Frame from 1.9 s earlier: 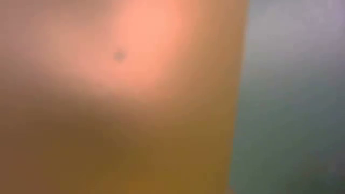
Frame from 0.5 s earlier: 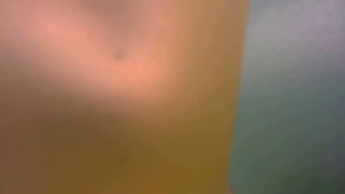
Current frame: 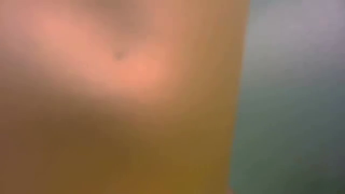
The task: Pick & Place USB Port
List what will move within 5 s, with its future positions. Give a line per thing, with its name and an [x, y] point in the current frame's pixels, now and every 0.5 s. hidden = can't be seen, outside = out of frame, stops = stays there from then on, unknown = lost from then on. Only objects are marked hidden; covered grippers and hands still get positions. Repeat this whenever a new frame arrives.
yellow plastic bin: [119, 95] [119, 95] [119, 95] [119, 95] [109, 95] [90, 95] [85, 95] [85, 95] [85, 95] [85, 95] [88, 95]

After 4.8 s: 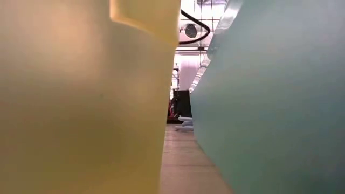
yellow plastic bin: [85, 95] [93, 95] [105, 95] stops

